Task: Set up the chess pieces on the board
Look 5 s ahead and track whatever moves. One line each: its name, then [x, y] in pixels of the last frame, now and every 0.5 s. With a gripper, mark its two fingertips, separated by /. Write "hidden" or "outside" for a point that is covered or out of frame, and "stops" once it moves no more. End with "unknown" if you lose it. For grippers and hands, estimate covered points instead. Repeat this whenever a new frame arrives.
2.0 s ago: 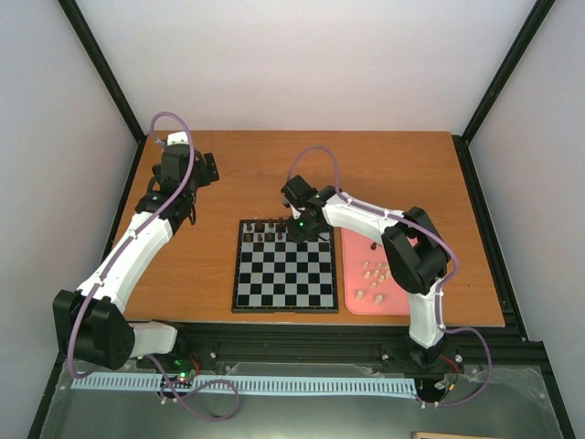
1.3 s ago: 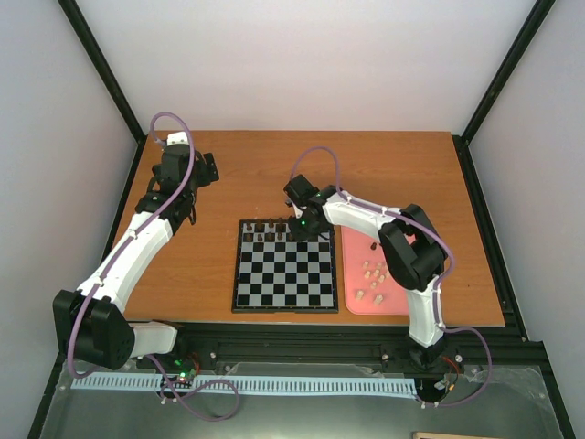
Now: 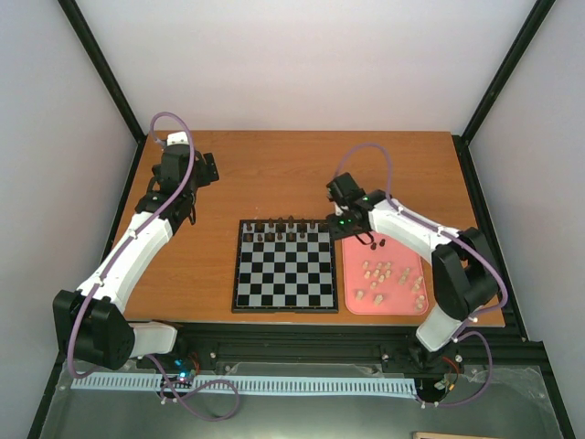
dark brown pawn: [373, 246] hidden hidden hidden hidden hidden hidden hidden hidden hidden [313, 237]
robot's right gripper: [333, 231]/[346, 228] [364, 243]/[376, 242] [367, 242]/[377, 242] [370, 245]/[376, 244] [371, 243]/[374, 243] [322, 222]/[324, 221] [312, 233]/[314, 232] [311, 235]/[313, 234] [312, 235]/[314, 234] [309, 236]/[318, 233] [323, 229]/[336, 225]

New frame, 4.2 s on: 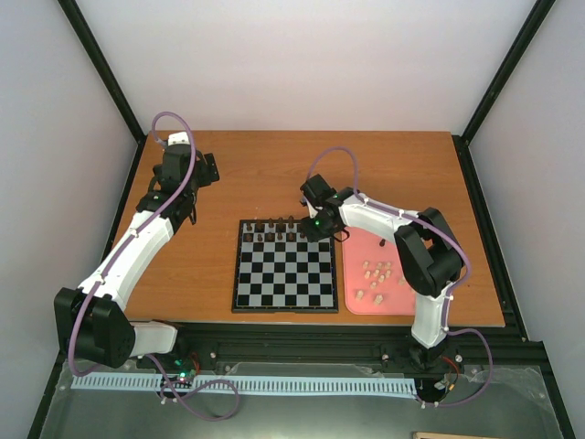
robot's right gripper: [312, 235]/[314, 234] [311, 236]/[321, 233] [361, 236]/[374, 235] [379, 245]/[392, 245] [380, 243]/[389, 243] [379, 239]/[382, 239] [329, 229]/[332, 228] [324, 234]/[326, 233] stops

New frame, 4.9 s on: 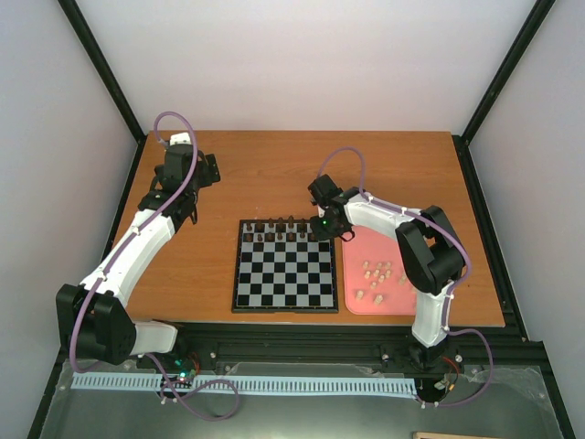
robot's right gripper: [321, 235]/[325, 233] [319, 238]/[327, 235] [320, 241]/[329, 238] [318, 231]/[350, 223] [324, 224]/[358, 218] [330, 226]/[364, 220] [324, 231]/[357, 224] [322, 222]/[336, 218] [318, 226]/[330, 223] [319, 229]/[327, 227] [319, 231]/[327, 229]

